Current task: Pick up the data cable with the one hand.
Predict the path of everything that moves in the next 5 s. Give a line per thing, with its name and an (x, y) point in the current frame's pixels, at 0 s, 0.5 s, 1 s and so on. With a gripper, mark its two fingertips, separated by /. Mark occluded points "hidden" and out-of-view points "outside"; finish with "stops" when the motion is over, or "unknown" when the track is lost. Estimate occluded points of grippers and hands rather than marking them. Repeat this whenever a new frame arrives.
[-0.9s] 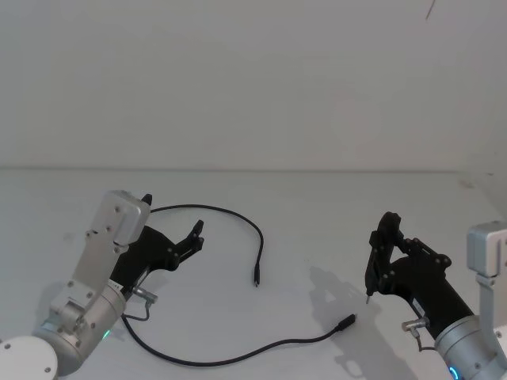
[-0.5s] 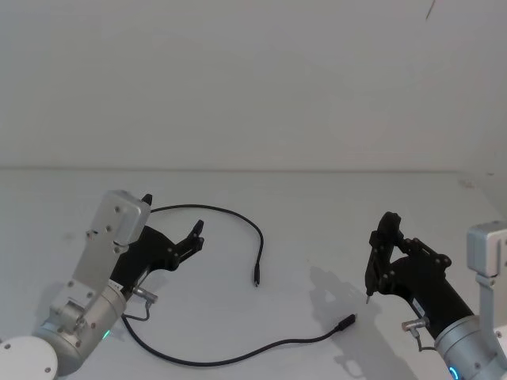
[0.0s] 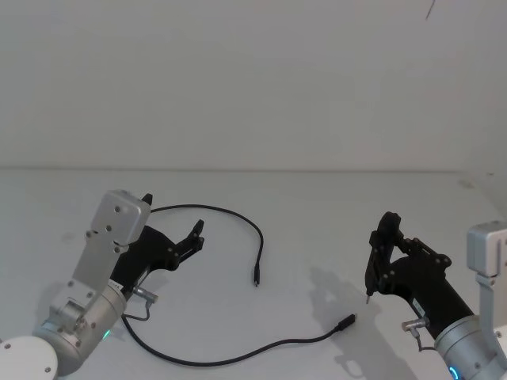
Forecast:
left gripper: (150, 195)/(201, 221) (160, 197)/(210, 227) (173, 202)/(219, 236) (198, 226)/(236, 266) (226, 265)/(255, 308) (253, 303)/(277, 346) (268, 322)/(292, 364) (275, 326)/(300, 367) (280, 329)/(301, 363) (286, 336)/(297, 353) (288, 340)/(292, 345)

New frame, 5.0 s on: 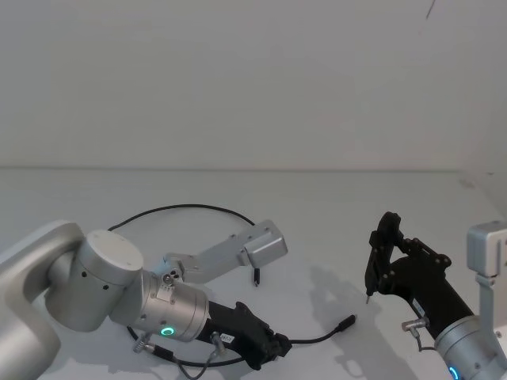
black data cable: (212, 288) (212, 283) (210, 272) (209, 268) stops
black test pen: (380, 253) (386, 234) (394, 203) (391, 195) (382, 199) (375, 200) (373, 199) (373, 200) (371, 203) stops
left gripper: (288, 340)/(292, 345) (288, 330)/(291, 335) (284, 300)/(288, 306) (284, 291)/(286, 297) (284, 289)/(286, 294) (284, 285)/(286, 290) (284, 283)/(286, 289) (284, 284)/(286, 289) (284, 285)/(286, 291) stops
right gripper: (375, 234)/(394, 231) (379, 215)/(399, 212) (388, 184)/(409, 182) (385, 176)/(406, 173) (376, 180)/(396, 178) (369, 181)/(389, 179) (368, 180)/(387, 178) (367, 181)/(387, 179) (366, 184)/(385, 182) stops

